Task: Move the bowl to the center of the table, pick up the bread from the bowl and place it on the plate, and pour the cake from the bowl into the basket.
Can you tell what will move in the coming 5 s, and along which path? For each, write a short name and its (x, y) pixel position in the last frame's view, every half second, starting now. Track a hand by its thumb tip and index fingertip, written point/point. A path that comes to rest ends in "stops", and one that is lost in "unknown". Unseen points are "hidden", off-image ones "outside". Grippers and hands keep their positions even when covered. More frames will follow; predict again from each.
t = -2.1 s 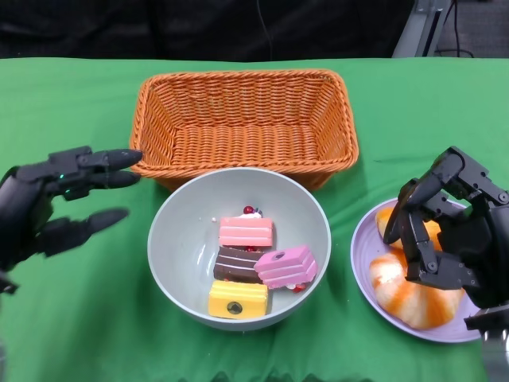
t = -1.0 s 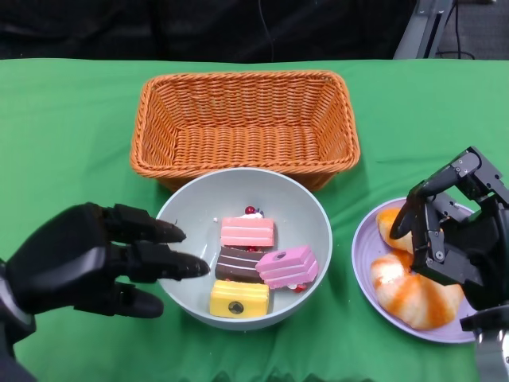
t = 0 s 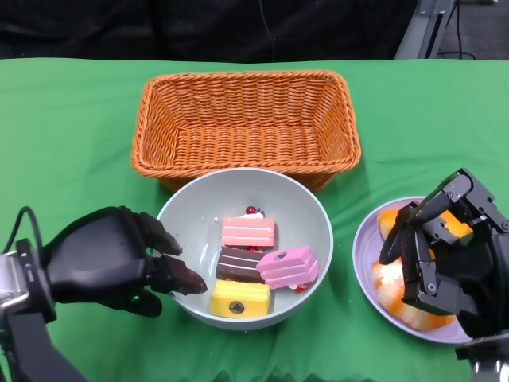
pale grey-green bowl: (241, 248) (246, 247) (245, 246) (245, 244) (245, 227) (247, 211) (255, 218) (264, 162) (283, 95) (294, 58) (299, 38)
orange wicker basket: (246, 128) (246, 128) (245, 127) (245, 127) (243, 123) (241, 119) stops
yellow cake slice: (239, 299) (242, 298) (244, 294) (247, 290) (253, 270) (259, 250) (266, 261) (276, 212) hidden hidden hidden
chocolate cake slice: (241, 265) (244, 263) (243, 261) (242, 258) (243, 243) (246, 230) (254, 240) (263, 200) hidden hidden hidden
salmon-pink cake slice with cherry: (247, 229) (250, 228) (248, 226) (246, 224) (244, 211) (246, 198) (258, 203) (267, 156) (282, 98) hidden hidden
magenta cake slice: (287, 267) (289, 267) (289, 263) (289, 259) (291, 238) (298, 216) (310, 224) (318, 156) (327, 71) hidden hidden
left robot hand: (161, 309)/(205, 288) (185, 313)/(224, 293) (190, 313)/(218, 296) (196, 313)/(212, 298) (205, 301)/(215, 279) (213, 290)/(221, 260) (213, 301)/(218, 275) (234, 246)/(231, 206) (264, 174)/(252, 119) (286, 126)/(268, 64) (300, 82)/(269, 23)
right robot hand: (406, 231)/(383, 263) (407, 232)/(383, 265) (407, 234)/(383, 266) (407, 236)/(383, 267) (407, 236)/(384, 267) (409, 236)/(385, 267) (408, 236)/(384, 268) (394, 251)/(371, 282) (373, 267)/(355, 298) (362, 275)/(347, 306) (357, 278)/(342, 310)

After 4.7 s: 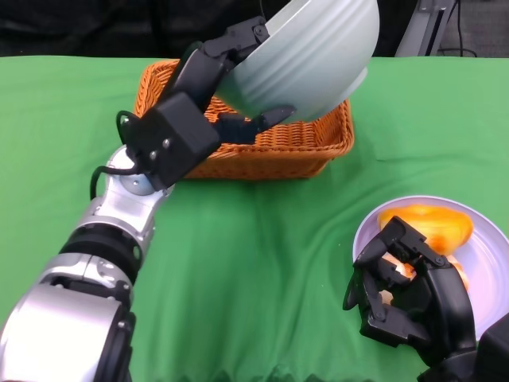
pale grey-green bowl: (297, 48) (301, 32) (302, 30) (304, 29) (299, 29) (290, 32) (298, 24) (299, 11) (272, 39) (248, 89) (236, 140)
chocolate cake slice: hidden hidden hidden hidden (237, 111) hidden hidden (204, 123) (204, 123) hidden hidden
left robot hand: (294, 110)/(274, 46) (304, 64)/(266, 8) (295, 43)/(253, 6) (287, 22)/(240, 5) (275, 9)/(227, 10) (267, 8)/(220, 19) (277, 6)/(228, 9) (283, 28)/(236, 1) (257, 93)/(229, 39) (226, 163)/(219, 114) (203, 223)/(210, 198)
right robot hand: (360, 276)/(345, 308) (355, 279)/(340, 312) (355, 280)/(340, 313) (355, 280)/(340, 313) (355, 280)/(341, 314) (356, 280)/(342, 313) (357, 280)/(343, 313) (359, 278)/(345, 312) (364, 277)/(350, 310) (369, 275)/(355, 308) (372, 273)/(358, 306)

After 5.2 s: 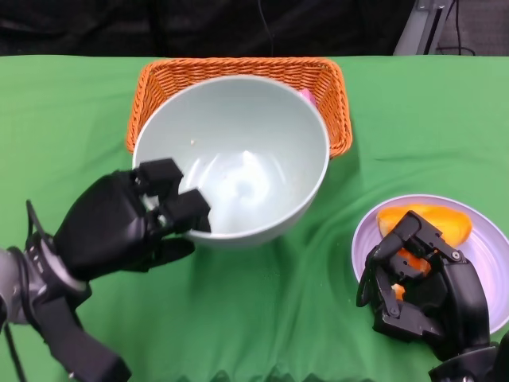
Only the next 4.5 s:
pale grey-green bowl: (231, 161) (225, 225) (205, 256) (197, 262) (209, 254) (216, 252) stops
left robot hand: (194, 247)/(207, 232) (182, 297)/(196, 290) (163, 336)/(181, 336) (155, 345)/(172, 346) (165, 348)/(208, 298) (164, 366)/(200, 243) (203, 314)/(220, 229) (223, 272)/(233, 258) (240, 299)/(243, 319) (237, 318)/(241, 339)
right robot hand: (374, 272)/(359, 305) (374, 271)/(359, 304) (376, 270)/(361, 303) (377, 270)/(362, 303) (377, 270)/(362, 303) (377, 270)/(362, 303) (371, 269)/(357, 302) (346, 294)/(337, 322) (322, 314)/(318, 338) (317, 319)/(315, 344)

